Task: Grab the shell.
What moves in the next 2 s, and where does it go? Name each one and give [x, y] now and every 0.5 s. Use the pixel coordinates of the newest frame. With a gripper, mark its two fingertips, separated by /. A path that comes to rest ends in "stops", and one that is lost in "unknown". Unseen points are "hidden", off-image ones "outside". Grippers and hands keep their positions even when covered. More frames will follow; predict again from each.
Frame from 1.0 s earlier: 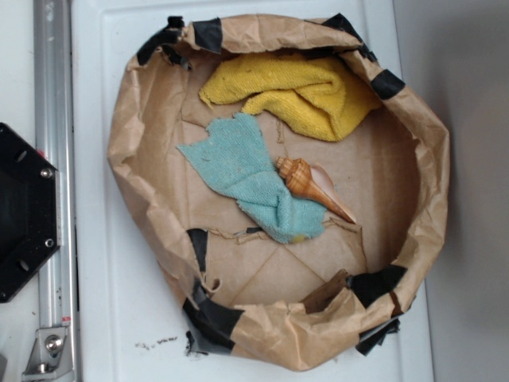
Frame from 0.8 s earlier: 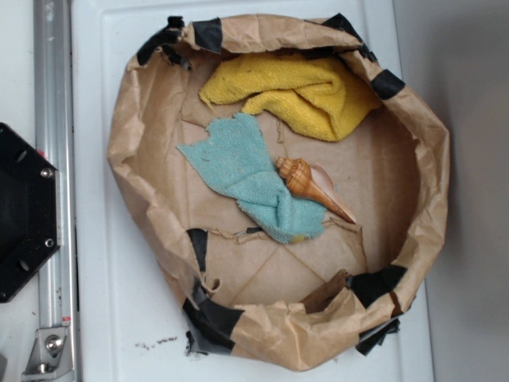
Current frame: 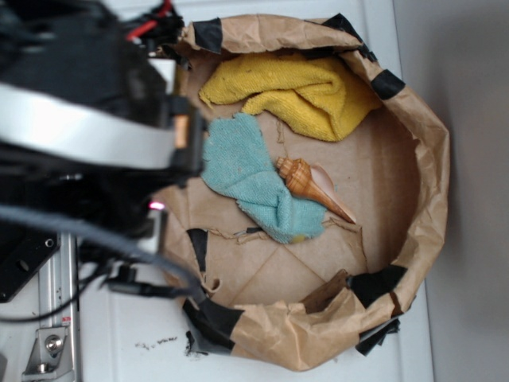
orange spiral shell: [313, 185] [313, 185] [313, 185] [324, 186] [355, 179]
robot's right gripper: [171, 112]/[164, 220] [295, 110]/[272, 187] [316, 141]/[296, 202] [302, 171]/[288, 215] [339, 156]/[323, 213]

